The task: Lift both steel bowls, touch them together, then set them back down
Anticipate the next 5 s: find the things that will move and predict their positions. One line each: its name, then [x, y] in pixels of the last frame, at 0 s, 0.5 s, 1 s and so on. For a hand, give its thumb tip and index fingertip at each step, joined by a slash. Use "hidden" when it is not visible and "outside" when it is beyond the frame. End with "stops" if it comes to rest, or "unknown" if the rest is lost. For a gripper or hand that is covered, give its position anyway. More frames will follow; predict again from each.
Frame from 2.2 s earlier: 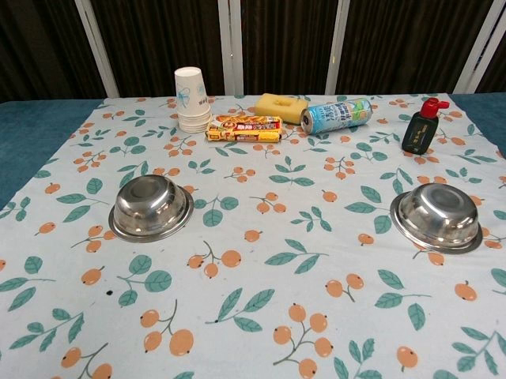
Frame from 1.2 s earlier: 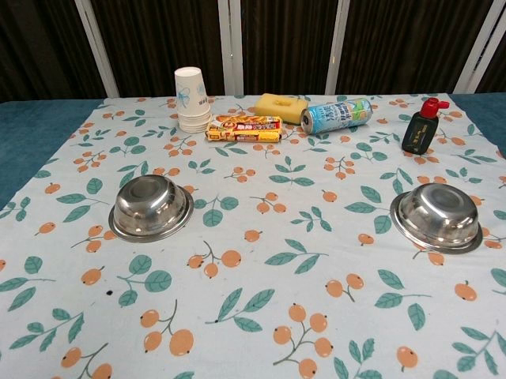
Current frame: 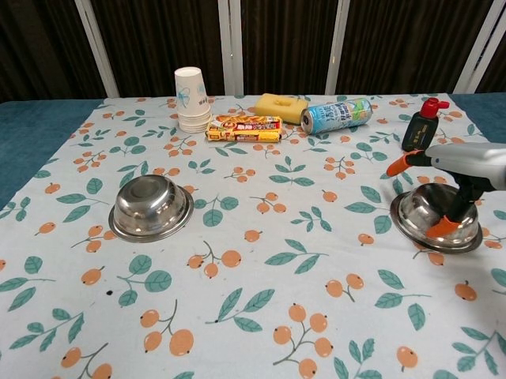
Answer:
steel bowl: [151, 208] [151, 208] [151, 208] [151, 208] [151, 208] [151, 208] [151, 208] [151, 208] [152, 209] [154, 207] [152, 197]
steel bowl: [436, 219] [436, 219] [437, 221] [438, 220] [440, 206] [455, 174] [476, 148] [487, 137] [495, 131] [500, 128] [500, 122]
left robot hand: outside outside outside outside outside outside [82, 198]/[125, 138] [133, 220]/[171, 163] [147, 230]/[184, 176] [153, 230]/[185, 178] [151, 216]/[179, 170]
right robot hand: [427, 235]/[387, 174] [439, 240]/[400, 183] [440, 244]/[404, 189] [440, 244]/[406, 192] [442, 230]/[407, 178] [458, 197]/[423, 146] [481, 171]/[446, 121] [493, 160]/[458, 111] [503, 154]/[468, 105] [504, 150]/[474, 102] [504, 144]/[475, 95]

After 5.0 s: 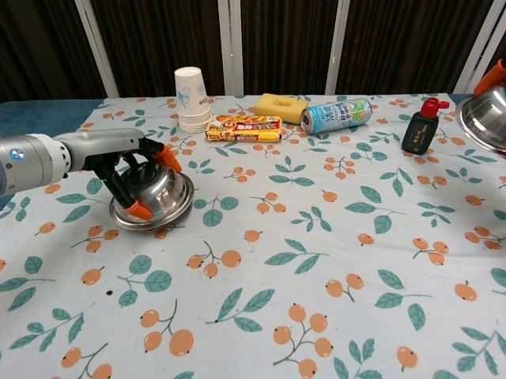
steel bowl: [152, 197] [150, 167] [154, 99] [160, 48] [190, 44] [213, 45] [232, 42] [238, 42] [217, 30] [229, 32] [215, 29]
steel bowl: [500, 122] [487, 111] [440, 72] [385, 44] [345, 35] [329, 33] [307, 37] [296, 33] [319, 26] [294, 33] [313, 36]
left robot hand: [151, 216]/[179, 170] [152, 186]/[175, 140] [159, 108]/[160, 64] [167, 48]/[148, 11] [198, 41]/[176, 5] [222, 44]/[200, 8] [242, 39]/[217, 4] [249, 42]/[222, 6] [226, 20]/[202, 0] [239, 24]/[214, 0] [226, 23]/[203, 0]
right robot hand: [504, 144]/[475, 95] [493, 134]/[463, 84] [435, 85]/[426, 34] [377, 36]/[390, 0] [337, 13]/[357, 0] [320, 12]/[341, 0] [295, 9]/[316, 0] [283, 0]/[306, 0] [308, 0]/[329, 0] [285, 1]/[308, 0] [307, 9]/[323, 0]

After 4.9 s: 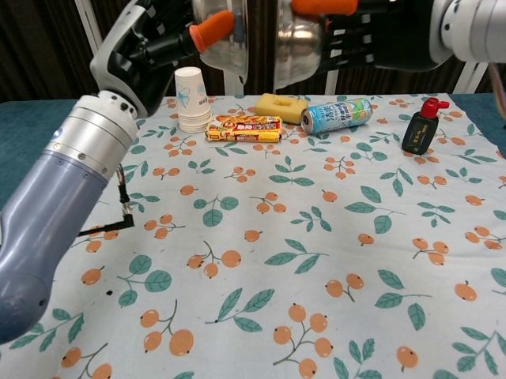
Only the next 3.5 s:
steel bowl: [221, 28] [188, 33] [134, 100] [129, 148] [156, 184] [174, 198] stops
steel bowl: [298, 38] [375, 28] [378, 105] [377, 147] [391, 167] [400, 190] stops
left robot hand: [232, 19]/[208, 0] [198, 37]/[183, 0] [148, 103]/[135, 56] [144, 151]/[131, 112] [168, 186]/[159, 146] [181, 191]/[181, 136] [149, 168]/[157, 100] [16, 131]/[40, 38]
right robot hand: [292, 5]/[311, 0] [366, 28]/[370, 0] [385, 126]/[347, 69] [387, 172]/[346, 121] [403, 191]/[359, 142] [415, 205]/[364, 150] [429, 165]/[391, 92] [504, 103]/[501, 14]

